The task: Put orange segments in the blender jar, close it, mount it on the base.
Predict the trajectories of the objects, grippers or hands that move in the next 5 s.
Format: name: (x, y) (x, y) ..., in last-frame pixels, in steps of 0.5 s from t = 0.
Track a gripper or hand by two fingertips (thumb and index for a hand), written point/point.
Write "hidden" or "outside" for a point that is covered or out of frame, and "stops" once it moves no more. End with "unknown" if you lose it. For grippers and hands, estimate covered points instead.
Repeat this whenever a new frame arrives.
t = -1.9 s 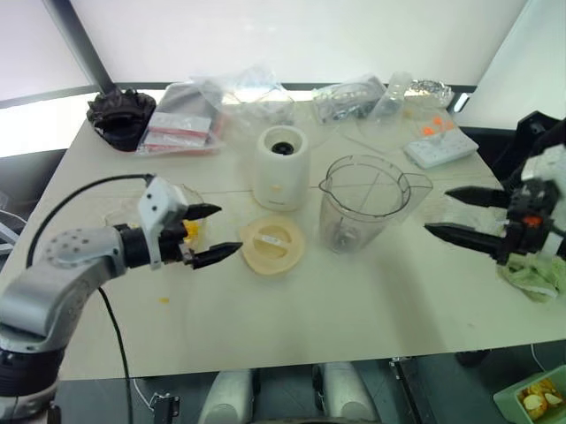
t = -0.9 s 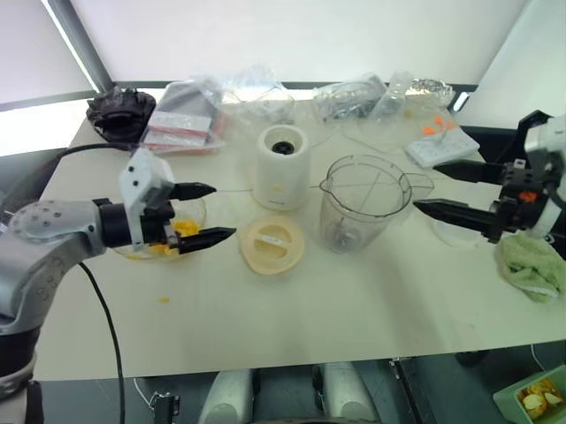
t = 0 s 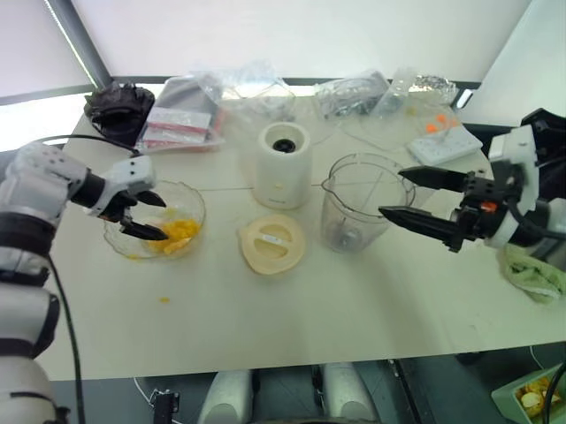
orange segments: (180, 231) (180, 231) (180, 231) (180, 231) (180, 231) (177, 231) (175, 231) (175, 231) (175, 231) (175, 231) (167, 204)
left gripper: (166, 205)/(169, 238) (173, 217)/(177, 246) (182, 214)/(187, 240) (187, 199)/(196, 226) (186, 197)/(195, 222) (186, 209)/(193, 234) (184, 216)/(189, 241) (182, 218)/(186, 236) (180, 223)/(183, 230) (180, 223)/(183, 229) (172, 201)/(176, 208)
right gripper: (397, 172)/(378, 208) (395, 175)/(376, 213) (394, 176)/(373, 213) stops

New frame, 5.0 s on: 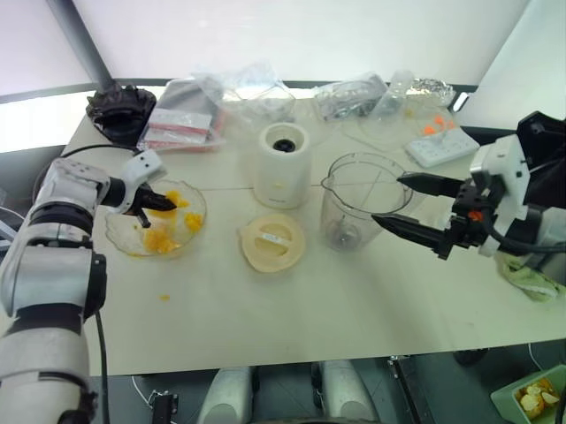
orange segments: (167, 204) (165, 161) (181, 100) (316, 77) (361, 145) (357, 211) (348, 231) stops
left gripper: (172, 201)/(176, 208) (172, 158)/(175, 163) (190, 96)/(193, 101) (328, 69)/(332, 76) (376, 130)/(381, 144) (391, 144)/(402, 171) (369, 143)/(383, 176) (311, 187)/(323, 220) (302, 201)/(317, 233) (299, 205)/(314, 238) (297, 206)/(310, 239)
right gripper: (396, 178)/(371, 216) (395, 182)/(371, 218) (405, 185)/(378, 221) (430, 194)/(393, 227) (465, 214)/(418, 241) (487, 229)/(436, 251) (512, 242)/(463, 259) (557, 243)/(516, 257) (548, 233)/(507, 240) (544, 226)/(512, 234) (537, 219)/(510, 228)

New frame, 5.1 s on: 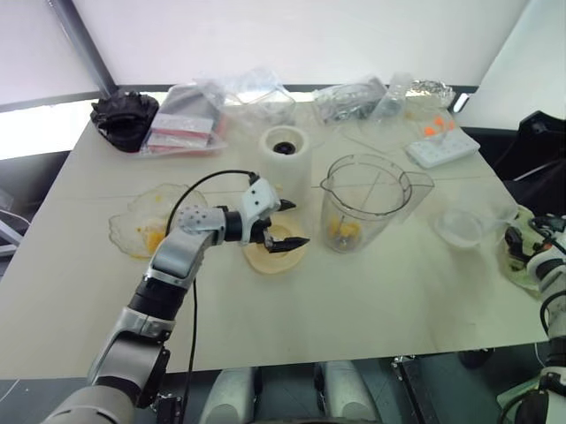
clear plastic measuring cup: (474, 213) (474, 213) (478, 216) (477, 216) (478, 216) (488, 191) (475, 173) (462, 156) (444, 140) (448, 140) (492, 121)
left gripper: (296, 206)/(310, 239) (294, 203)/(307, 238) (294, 203)/(306, 238) (294, 201)/(307, 236) (299, 200)/(312, 236) (303, 201)/(317, 236) (305, 196)/(321, 231) (307, 192)/(324, 226) stops
right gripper: (535, 218)/(509, 227) (522, 216)/(501, 225) (513, 220)/(505, 223) (510, 221)/(503, 225) (511, 221)/(504, 225) (527, 199)/(519, 203) (516, 170)/(509, 176) (506, 142)/(499, 150) (491, 118)/(485, 127) (492, 119)/(487, 128) (539, 111)/(532, 119)

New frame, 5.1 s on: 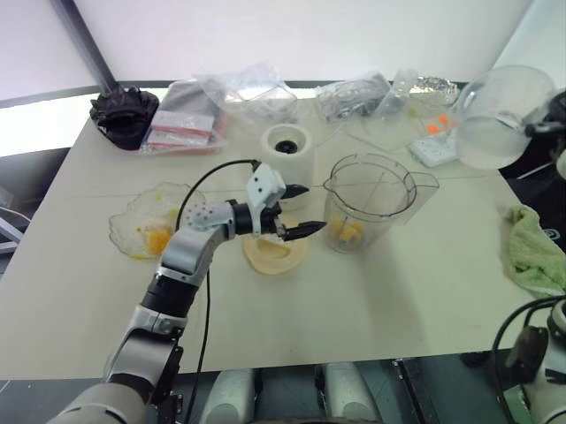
clear plastic measuring cup: (501, 117) (500, 148) (489, 189) (477, 209) (474, 209) (471, 210) (471, 210) (473, 211) (481, 216) stops
left gripper: (310, 189)/(327, 223) (310, 188)/(327, 222) (309, 188)/(326, 222) (309, 188)/(325, 223) (309, 189)/(325, 224) (310, 190)/(325, 225) (309, 191)/(324, 226) (296, 191)/(307, 222) (280, 213)/(282, 234) (283, 221)/(285, 237) (286, 228)/(289, 241)
right gripper: (548, 110)/(541, 117) (547, 147)/(539, 154) (531, 195)/(523, 200) (519, 216)/(508, 221) (520, 217)/(500, 224) (522, 217)/(493, 227) (523, 230)/(484, 235) (508, 245)/(456, 245) (475, 238)/(425, 254) (471, 230)/(422, 244) (468, 222)/(419, 234)

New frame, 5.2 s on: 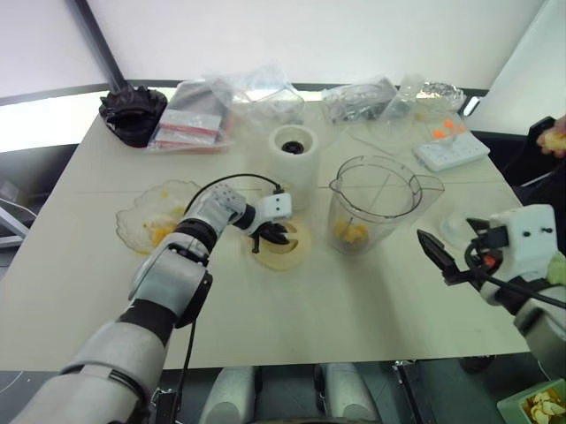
orange segments: (351, 232) (348, 231) (345, 230) (331, 235) (310, 243) (290, 250) (292, 251) (293, 251) (297, 251) (302, 249) (306, 245)
beige blender lid: (279, 242) (279, 225) (280, 205) (281, 180) (288, 151) (305, 134) (300, 165) (296, 196) (297, 208) (302, 205) (303, 201)
clear blender jar: (373, 205) (370, 204) (365, 203) (348, 207) (320, 214) (294, 222) (295, 224) (296, 225) (299, 226) (304, 223) (307, 219)
peeled orange: (556, 140) (543, 136) (540, 131) (538, 130) (540, 131) (536, 130) (537, 134) (537, 138) (540, 140) (515, 105) (471, 90)
left gripper: (287, 231)/(290, 242) (286, 213)/(289, 225) (286, 192)/(290, 205) (287, 165)/(292, 181) (292, 133)/(298, 151) (310, 114)/(315, 134) (307, 148)/(310, 166) (304, 182)/(305, 198) (306, 195)/(308, 210) (310, 191)/(314, 204) (309, 177)/(322, 194)
right gripper: (466, 219)/(417, 230) (448, 213)/(405, 219) (433, 205)/(395, 208) (407, 199)/(379, 201) (372, 197)/(354, 201) (339, 196)/(330, 201) (341, 199)/(332, 204) (342, 201)/(334, 207) (346, 202)/(338, 208) (353, 200)/(341, 206) (359, 195)/(345, 201)
human hand on the left: (555, 128)/(539, 141) (538, 125)/(527, 137) (533, 120)/(525, 133) (531, 120)/(523, 132) (532, 122)/(525, 134) (528, 119)/(521, 132) (528, 124)/(522, 136) (529, 129)/(522, 140) (531, 131)/(525, 143) (511, 93)/(501, 107) (468, 76)/(461, 91)

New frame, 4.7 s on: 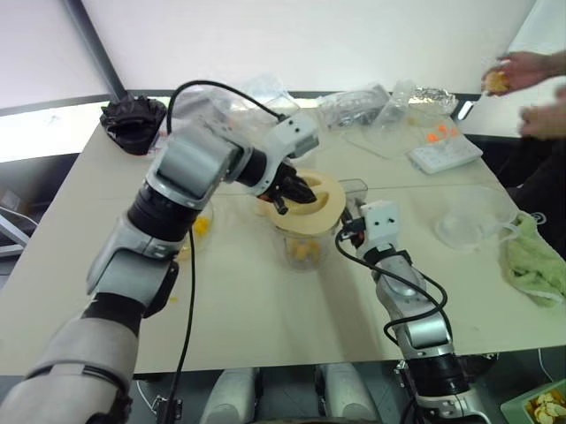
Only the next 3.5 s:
orange segments: (303, 248) (307, 243) (318, 220) (342, 167) (365, 115) (289, 119) (282, 129) (283, 138)
beige blender lid: (303, 203) (303, 199) (317, 164) (355, 83) (392, 2) (293, 13) (279, 34) (282, 54)
clear blender jar: (306, 222) (307, 217) (320, 190) (352, 128) (383, 65) (293, 78) (282, 92) (284, 104)
peeled orange: (496, 82) (454, 96) (435, 106) (433, 100) (432, 94) (445, 94) (441, 93) (440, 97)
left gripper: (310, 188)/(317, 200) (308, 169)/(325, 190) (298, 164)/(322, 186) (263, 192)/(289, 211) (227, 220)/(256, 236) (226, 225)/(256, 239) (219, 223)/(251, 237) (221, 225)/(253, 239)
right gripper: (356, 199)/(342, 205) (361, 193)/(347, 198) (378, 166)/(364, 170) (414, 103)/(402, 108) (449, 40)/(440, 45) (347, 54)/(339, 58) (334, 67)/(325, 72) (335, 81)/(326, 86)
human hand on the left: (496, 68)/(484, 83) (449, 81)/(446, 96) (445, 85)/(444, 101) (482, 96)/(481, 110) (518, 106)/(517, 119) (508, 125)/(512, 136) stops

